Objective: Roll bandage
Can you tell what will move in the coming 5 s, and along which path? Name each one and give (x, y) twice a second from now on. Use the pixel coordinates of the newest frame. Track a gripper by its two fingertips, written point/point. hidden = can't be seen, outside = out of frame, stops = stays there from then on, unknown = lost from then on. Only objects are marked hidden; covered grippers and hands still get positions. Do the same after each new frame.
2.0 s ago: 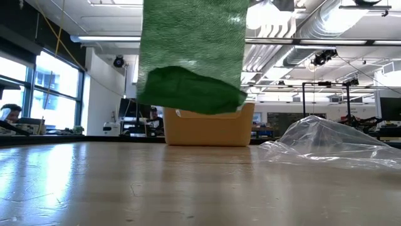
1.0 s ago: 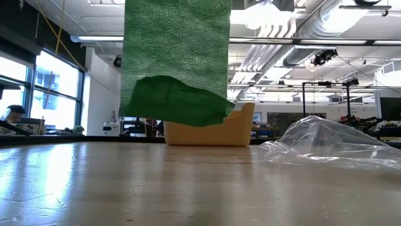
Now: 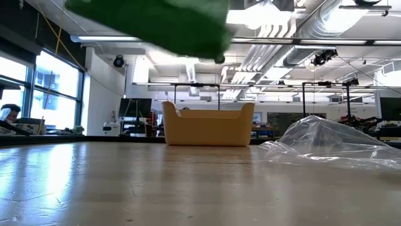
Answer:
green bandage: (164, 21) (179, 28) (179, 23) (156, 23) (154, 18) (157, 19) (160, 19) (170, 12) (197, 4) (185, 5) (173, 7)

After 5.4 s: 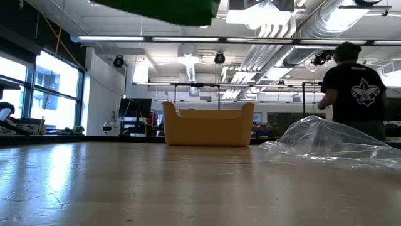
green bandage: (163, 8) (160, 6) (156, 3) (154, 2) hidden hidden hidden hidden hidden hidden hidden

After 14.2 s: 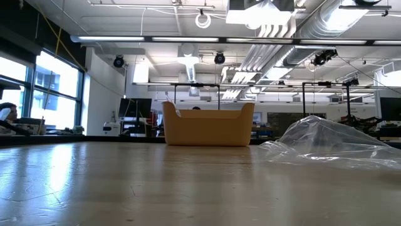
green bandage: hidden hidden hidden hidden hidden hidden hidden (138, 24) (133, 77) (128, 130) (124, 153)
robot's left gripper: outside outside outside outside outside outside outside outside (98, 153)/(97, 153) (90, 159)/(89, 160) (86, 154)/(79, 158)
robot's right gripper: outside outside outside outside outside outside outside outside (147, 35)/(158, 55) (124, 121)/(132, 131) (126, 158)/(127, 158)

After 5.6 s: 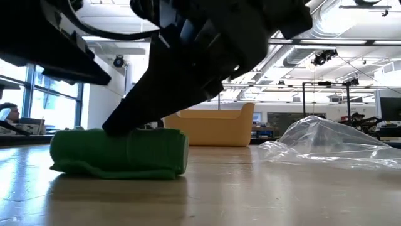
green bandage: (120, 153) (113, 153) (110, 152) stops
clear plastic bag: (329, 146) (329, 146) (329, 146) (329, 146) (327, 145) (312, 141) (269, 123) (226, 105) (204, 103) (211, 124) (219, 145)
robot's left gripper: (109, 81)/(100, 74) (82, 162)/(62, 162) (83, 92)/(62, 85) (90, 55)/(71, 43) (98, 62)/(83, 51) (103, 47)/(87, 35) outside (189, 24)/(189, 12) (183, 52)/(183, 48) (184, 55)/(183, 52) (180, 122)/(180, 123)
robot's right gripper: (107, 135)/(107, 135) (101, 122)/(102, 122) (299, 102)/(298, 102) outside outside (387, 149)/(385, 148) (274, 63)/(274, 63) (227, 44)/(227, 44) (226, 42)/(226, 42) (221, 36)/(221, 36) (221, 31)/(221, 31)

